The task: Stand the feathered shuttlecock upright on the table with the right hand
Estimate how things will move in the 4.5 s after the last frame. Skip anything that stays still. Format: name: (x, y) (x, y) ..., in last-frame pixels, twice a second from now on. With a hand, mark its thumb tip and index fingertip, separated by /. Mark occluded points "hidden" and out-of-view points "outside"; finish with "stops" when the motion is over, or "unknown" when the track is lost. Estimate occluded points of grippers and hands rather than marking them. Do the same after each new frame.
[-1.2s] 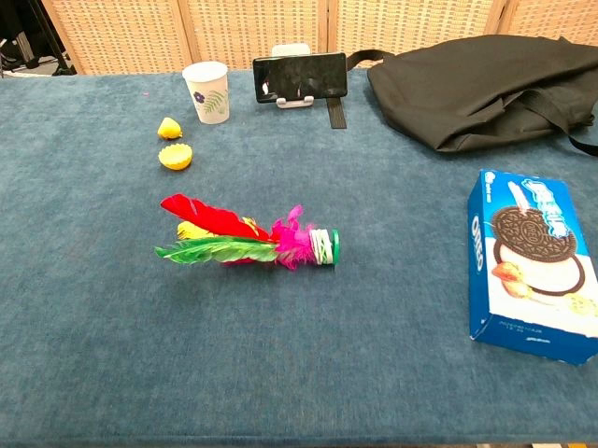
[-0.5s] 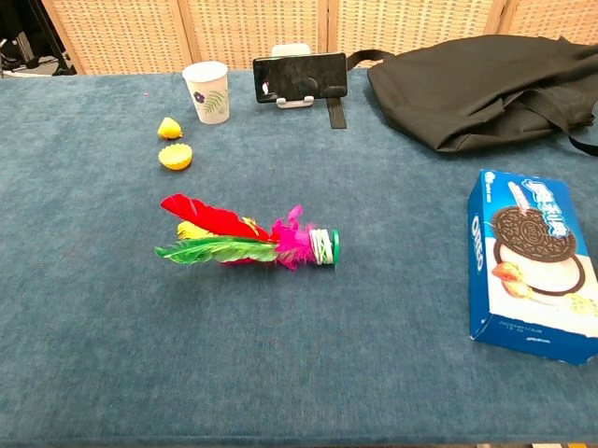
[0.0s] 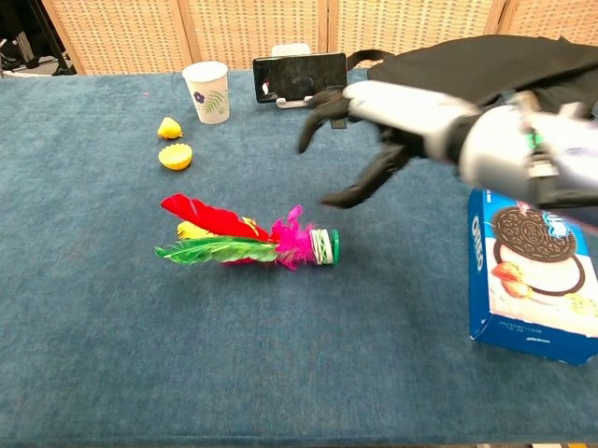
colorful feathered shuttlecock: (250, 237) (250, 237) (250, 237) (244, 234) (226, 206) (245, 171) (268, 175) (283, 180) (291, 181) (291, 181)
right five-fingered robot hand: (322, 200)/(301, 151) (237, 215)/(229, 184) (224, 217)/(221, 205) (211, 214)/(214, 209) (207, 181)/(210, 176) (252, 148)/(256, 143) (282, 141)/(271, 120) (322, 135)/(304, 64) (361, 127)/(348, 0) outside

